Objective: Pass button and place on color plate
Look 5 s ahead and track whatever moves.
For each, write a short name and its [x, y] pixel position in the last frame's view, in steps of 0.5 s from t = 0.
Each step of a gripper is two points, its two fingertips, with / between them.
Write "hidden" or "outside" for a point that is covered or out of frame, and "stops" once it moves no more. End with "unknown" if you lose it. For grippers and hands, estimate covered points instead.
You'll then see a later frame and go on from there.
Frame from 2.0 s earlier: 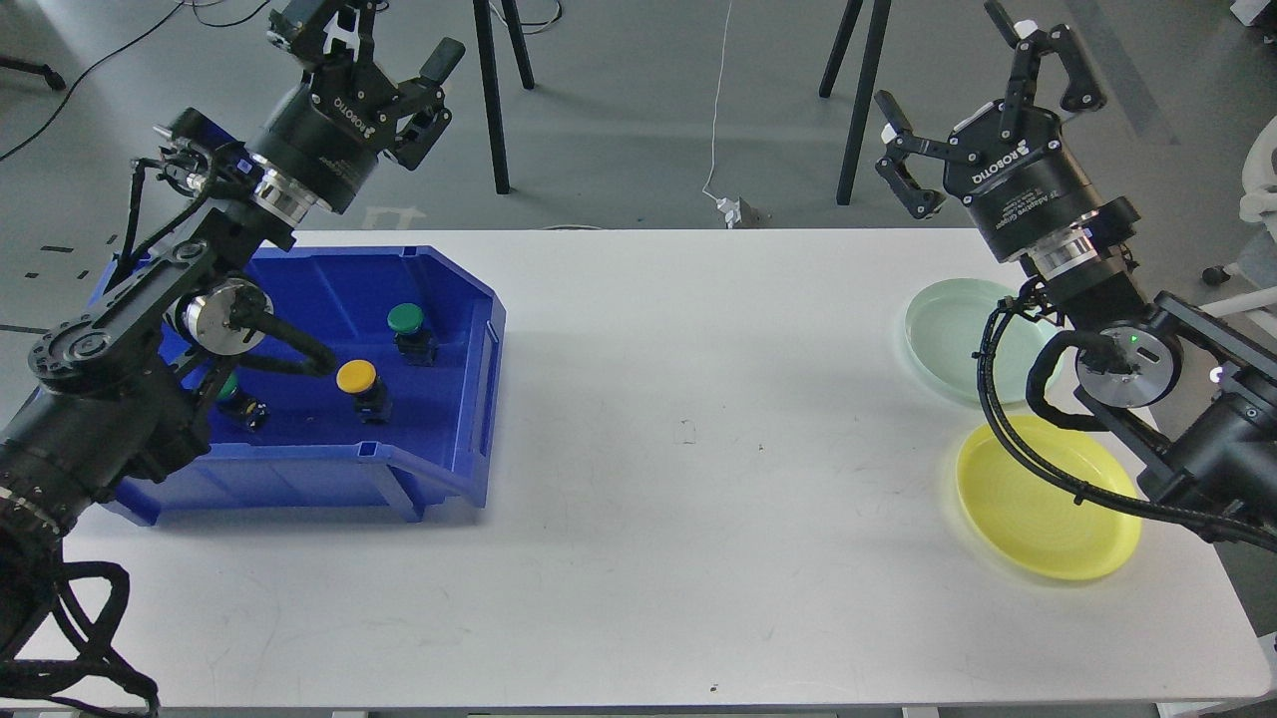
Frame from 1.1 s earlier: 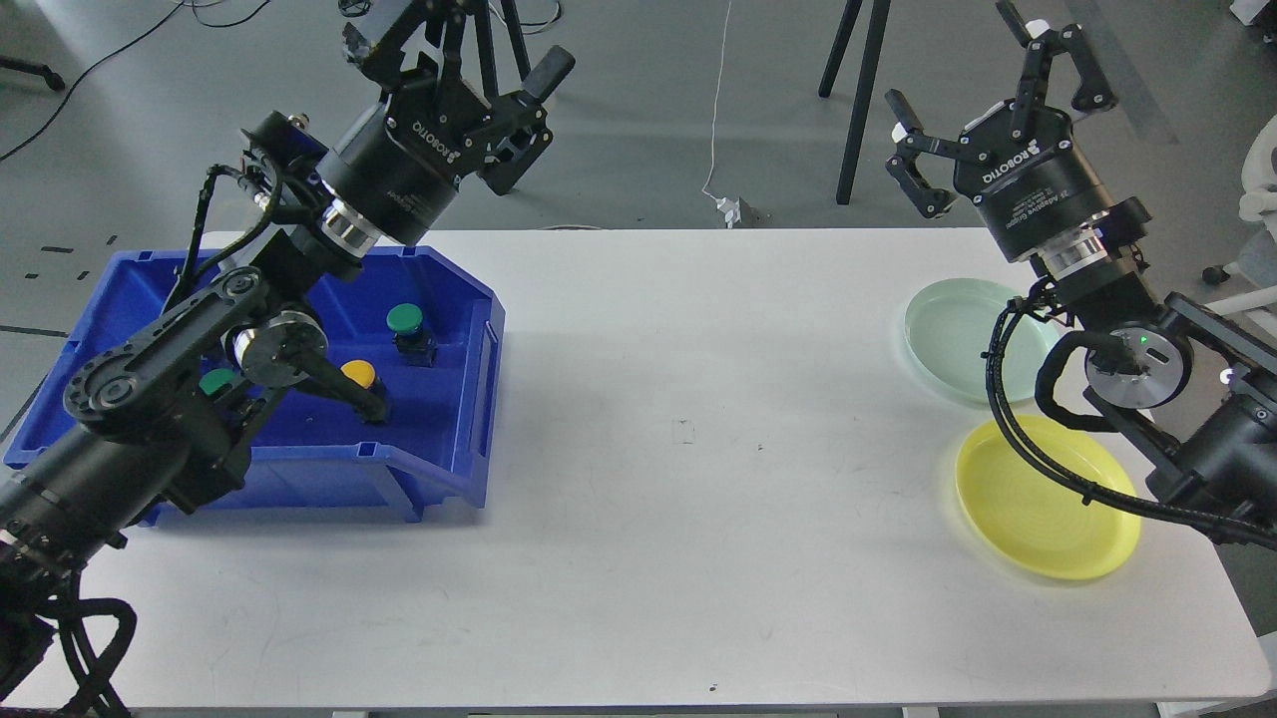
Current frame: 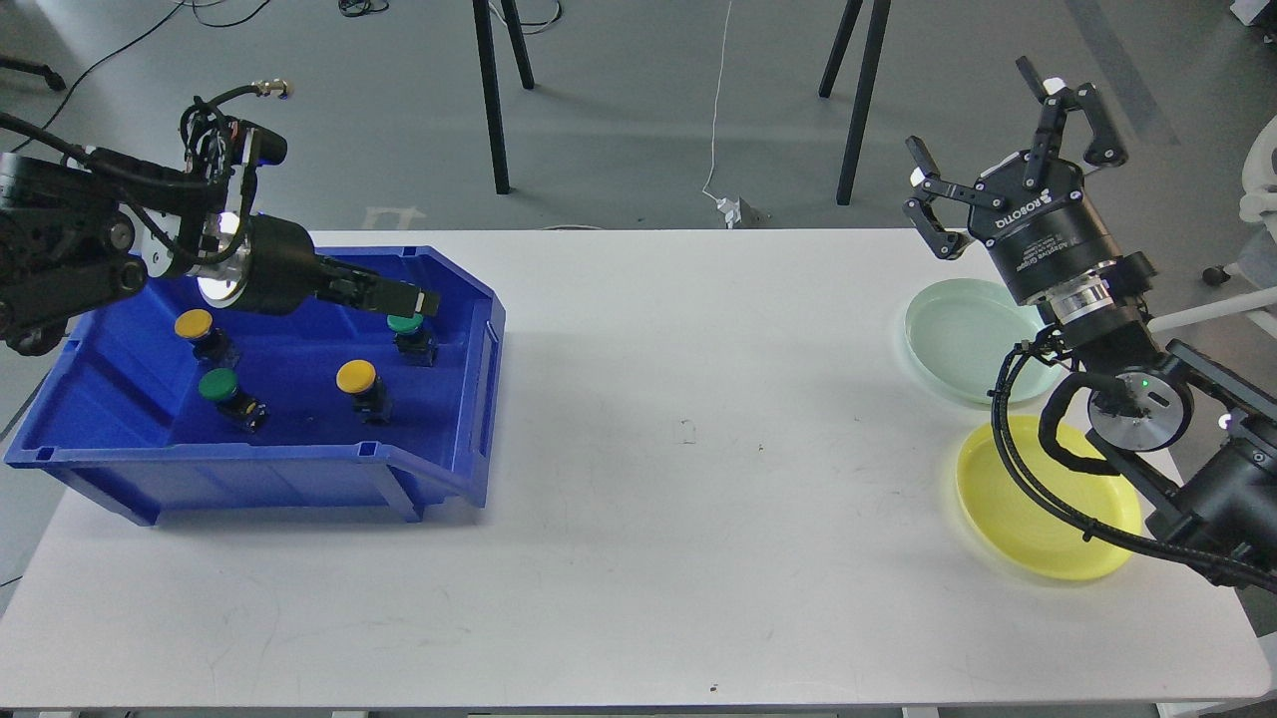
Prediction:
yellow push button: [363, 391] [363, 391] [363, 391] [363, 391] [363, 391] [361, 391] [334, 360] [491, 258] [708, 239] stops
robot's left gripper: [422, 306]/[366, 295] [400, 345]/[345, 334] [386, 361]/[330, 351] [391, 379]/[336, 368] [380, 379]/[341, 371] [355, 393]/[342, 389] [323, 354]/[317, 353] [452, 183]/[447, 184] [688, 244]/[685, 250] stops
robot's right gripper: [1019, 63]/[918, 134] [1017, 70]/[917, 140] [1016, 74]/[916, 144] [1018, 75]/[918, 145] [1028, 73]/[927, 143] [1028, 79]/[928, 149] [1027, 83]/[928, 153] [1085, 38]/[976, 109] [975, 71]/[882, 155] [822, 180]/[760, 261] [786, 186]/[734, 261]

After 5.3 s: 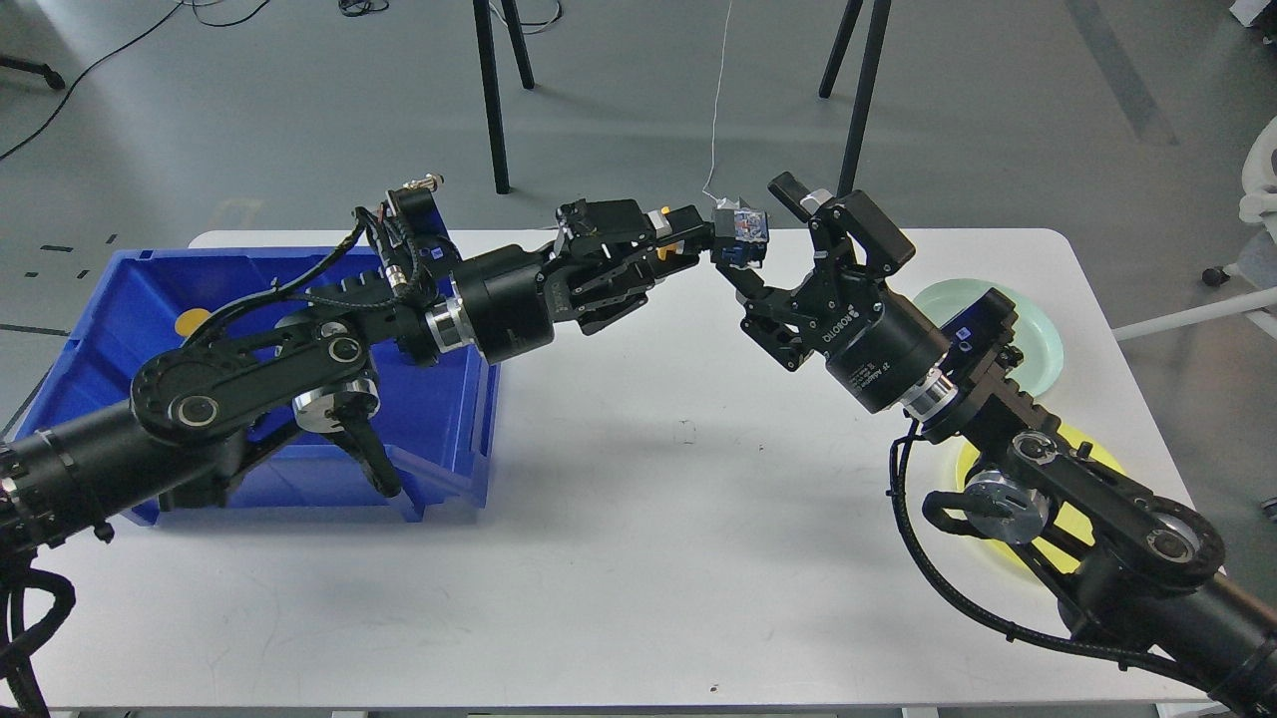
yellow push button: [710, 233] [710, 233] [710, 233] [745, 230] [995, 356] [1044, 438] [1058, 471] [1052, 480] [1048, 493] [1046, 478] [1045, 469]
robot's left gripper: [694, 245]/[693, 252] [693, 242]/[692, 249] [690, 219]/[684, 269] [682, 204]/[678, 263] [686, 204]/[681, 263] [686, 204]/[681, 263] [685, 202]/[681, 262] [684, 203]/[680, 263] [684, 202]/[680, 262] [684, 202]/[681, 262] [642, 151]/[644, 215]
robot's right gripper: [770, 185]/[725, 252] [735, 209]/[723, 230] [729, 217]/[726, 223] [748, 216]/[747, 218] [1023, 335]/[1023, 336] [1091, 455]/[1090, 455] [1065, 481]/[1064, 481] [1076, 476]/[1072, 477] [1069, 503]/[1035, 507] [1089, 495]/[1024, 499] [1121, 379]/[1019, 385]

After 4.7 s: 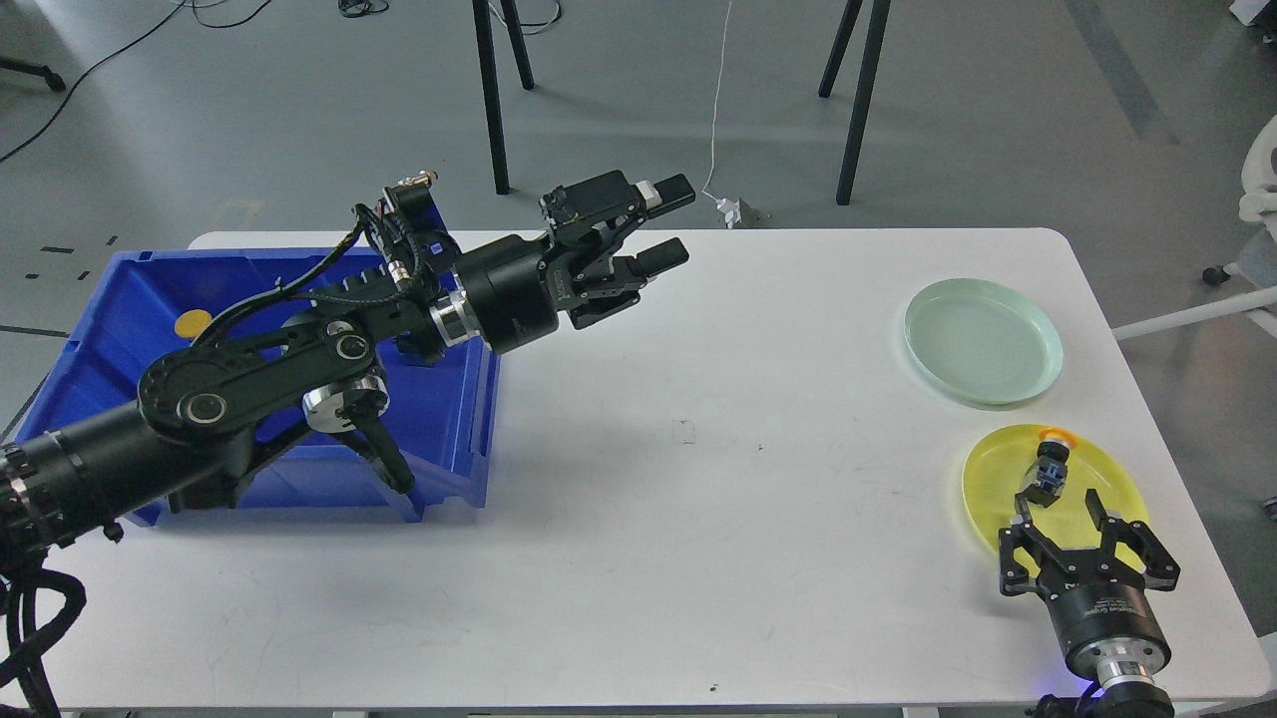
green push button: hidden [231, 397] [231, 397] [231, 397] [231, 397] [231, 397] [233, 397] [231, 401] [233, 397] [242, 373] [255, 340]
robot's left gripper: [684, 202]/[681, 262] [503, 121]/[509, 185] [314, 293]/[274, 308] [239, 367]/[182, 363] [233, 369]/[175, 365] [238, 378]/[180, 375] [235, 388]/[176, 386] [243, 400]/[195, 398] [233, 398]/[204, 397] [225, 394]/[212, 394] [249, 329]/[238, 329]
robot's right gripper: [1105, 494]/[1014, 498] [1096, 195]/[984, 232] [979, 44]/[877, 125] [988, 71]/[887, 148] [989, 94]/[890, 168] [988, 100]/[890, 174] [989, 108]/[892, 182] [990, 112]/[893, 185] [992, 118]/[895, 190] stops

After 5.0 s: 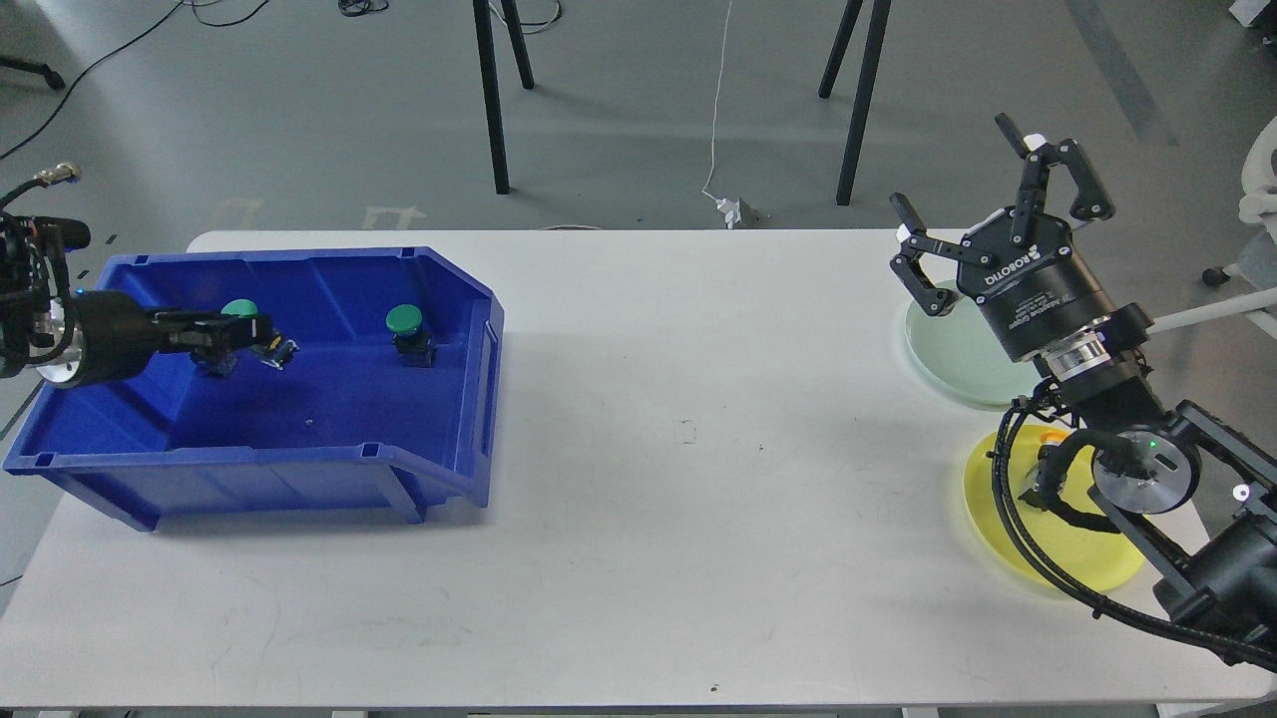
green push button: [257, 333] [452, 296] [647, 259] [690, 255] [689, 254] [684, 251] [680, 249] [678, 250] [679, 252] [771, 229] [961, 225]
robot's left gripper: [259, 314]/[249, 313] [496, 147]/[494, 157] [639, 237]/[637, 248] [668, 248]/[666, 260] [666, 246]/[665, 259] [664, 243]/[663, 256] [661, 243]/[661, 256] [659, 244]/[658, 257] [654, 232]/[651, 275] [634, 211]/[637, 268] [631, 213]/[634, 270]
robot's right gripper: [1000, 119]/[902, 190] [1038, 104]/[952, 183] [917, 152]/[861, 225] [765, 229]/[732, 293] [743, 224]/[709, 286] [717, 231]/[690, 285] [713, 232]/[690, 280] [699, 243]/[691, 258] [691, 254]/[691, 255] [702, 250]/[702, 250] [987, 245]/[987, 245]

